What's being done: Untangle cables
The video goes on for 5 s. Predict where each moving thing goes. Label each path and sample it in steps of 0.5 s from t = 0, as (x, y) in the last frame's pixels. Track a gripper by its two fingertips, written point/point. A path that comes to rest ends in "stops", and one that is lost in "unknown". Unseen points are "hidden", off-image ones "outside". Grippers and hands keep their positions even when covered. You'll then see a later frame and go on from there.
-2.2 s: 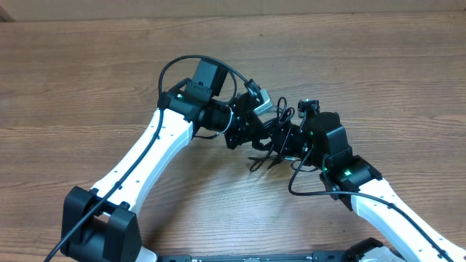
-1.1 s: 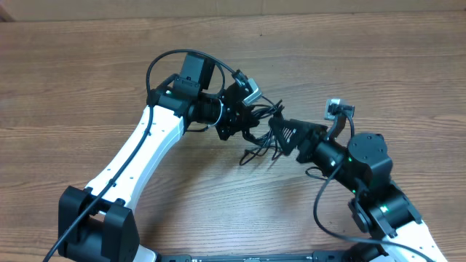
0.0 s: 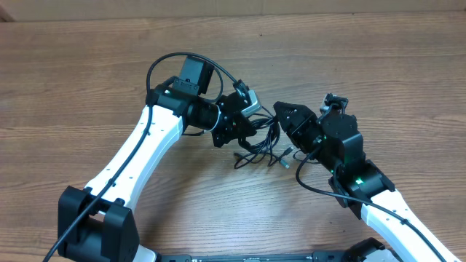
tangled black cable bundle: (262, 140) (260, 140) (257, 141) (253, 141) (246, 141) (245, 141) (245, 141) (243, 133) (245, 126) (255, 134) (256, 140)
robot's left gripper: (255, 132)/(255, 132) (254, 133)/(254, 133) (253, 131)/(253, 132) (252, 131)/(252, 132) (252, 131)/(252, 132) (254, 132)/(254, 132) (263, 135)/(263, 135) (252, 113)/(252, 113) (235, 106)/(235, 106) (257, 117)/(257, 117) (259, 125)/(259, 126)
robot's right gripper: (277, 106)/(283, 114) (272, 112)/(278, 119) (273, 120)/(282, 126) (267, 128)/(270, 133) (264, 129)/(267, 135) (266, 128)/(268, 133) (268, 129)/(269, 130) (279, 130)/(279, 131) (303, 100)/(303, 100) (284, 123)/(300, 127) (275, 129)/(300, 139)

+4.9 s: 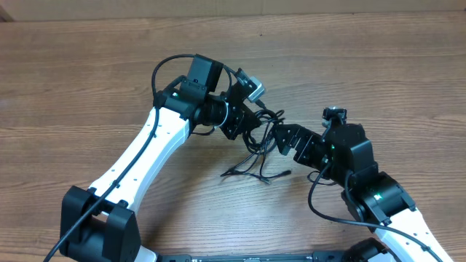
tangled black cable bundle: (260, 139) (245, 139) (243, 134) (246, 130) (250, 126) (249, 125) (249, 124) (251, 125) (257, 127) (258, 127) (253, 125)
robot's left gripper: (259, 124)/(259, 124) (235, 119)/(235, 119) (236, 120)/(236, 120) (239, 108)/(239, 108) (241, 107)/(241, 107) (241, 108)/(241, 108) (240, 107)/(240, 107) (250, 113)/(250, 113) (253, 113)/(253, 113) (252, 111)/(252, 111) (245, 107)/(245, 107)
robot's right gripper: (275, 129)/(301, 139) (273, 130)/(299, 141) (271, 132)/(296, 144) (267, 142)/(281, 147) (272, 131)/(283, 135) (271, 132)/(280, 135) (271, 129)/(282, 131) (271, 128)/(281, 130) (273, 133)/(283, 135) stops

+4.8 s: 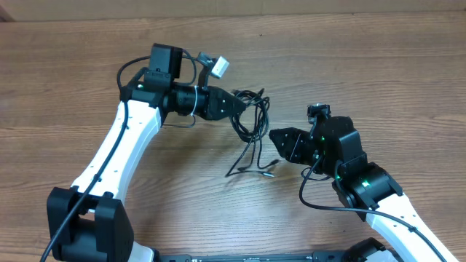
tangled black cable bundle: (250, 124) (256, 127) (258, 127) (262, 125) (267, 125) (264, 122) (253, 116) (247, 113) (254, 113) (262, 118) (263, 120)
robot's left gripper: (245, 107)/(245, 107) (249, 109)/(249, 109) (252, 110)/(252, 110) (262, 112)/(262, 112) (267, 112)/(268, 112) (255, 99)/(255, 99) (238, 93)/(239, 93) (238, 93)/(238, 93) (249, 99)/(249, 99) (258, 106)/(258, 106) (258, 106)/(258, 106)
robot's right gripper: (273, 134)/(283, 136) (274, 133)/(285, 135) (275, 132)/(286, 135) (268, 134)/(279, 136) (274, 130)/(285, 135) (283, 131)/(295, 139) (289, 139)/(298, 146) (270, 132)/(285, 139) (251, 135)/(266, 135) (253, 132)/(260, 132) (254, 140)/(260, 141)

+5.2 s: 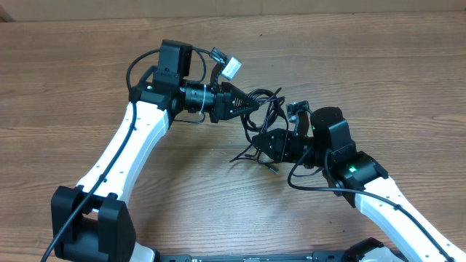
tangled black cable bundle: (264, 120) (264, 114) (264, 111) (263, 114) (258, 119) (259, 123) (265, 122) (258, 127) (252, 123) (250, 128) (250, 134)
robot's left gripper: (258, 106)/(258, 106) (258, 103)/(258, 103) (261, 98)/(261, 98) (261, 97)/(261, 97) (250, 96)/(250, 96) (255, 111)/(255, 111) (261, 122)/(261, 122) (259, 130)/(259, 130) (252, 120)/(252, 120) (247, 127)/(247, 127) (252, 130)/(252, 131)
robot's right gripper: (255, 139)/(260, 140) (259, 133)/(264, 136) (258, 133)/(262, 135) (258, 137)/(258, 137) (256, 141)/(256, 141) (258, 130)/(258, 130) (267, 119)/(267, 119) (263, 118)/(267, 119) (258, 132)/(272, 138) (272, 115)/(284, 126) (269, 108)/(275, 117)

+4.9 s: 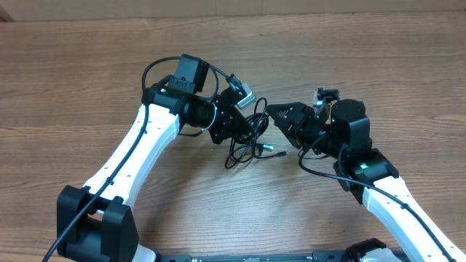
tangled black cable bundle: (249, 133) (254, 138) (256, 140) (255, 142) (250, 144) (249, 139) (245, 130) (256, 118) (262, 129) (258, 133) (254, 138)
robot's left gripper: (251, 129)/(251, 130) (259, 135)/(259, 136) (262, 139)/(262, 140) (261, 140)/(261, 141) (254, 140)/(254, 141) (253, 134)/(253, 134) (239, 110)/(240, 110) (238, 115)/(238, 115) (243, 133)/(243, 133) (243, 112)/(252, 119) (238, 108)/(249, 116)
robot's right gripper: (269, 109)/(276, 119) (269, 105)/(273, 112) (267, 112)/(269, 115) (264, 116)/(266, 120) (259, 121)/(260, 124) (260, 115)/(260, 115) (263, 108)/(263, 108) (270, 77)/(270, 77) (308, 81)/(308, 81) (272, 107)/(272, 107) (261, 106)/(261, 106)

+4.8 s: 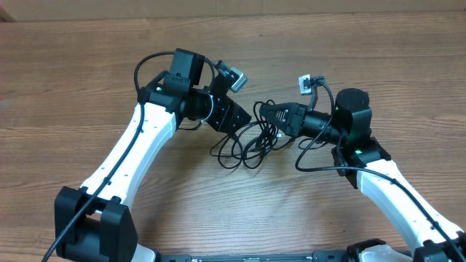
tangled black cable bundle: (254, 138) (254, 138) (254, 138) (254, 136) (254, 132) (255, 127) (255, 122) (243, 116) stops
robot's left gripper: (237, 109)/(249, 119) (244, 102)/(255, 112) (253, 100)/(263, 114) (244, 95)/(255, 108) (249, 93)/(260, 107) (260, 94)/(269, 108) (267, 95)/(267, 95) (253, 92)/(253, 92) stops
robot's right gripper: (262, 109)/(262, 109) (260, 109)/(260, 109) (260, 104)/(260, 104) (264, 100)/(264, 100) (262, 101)/(262, 101) (263, 97)/(263, 97) (264, 95)/(264, 95) (263, 103)/(271, 125) stops

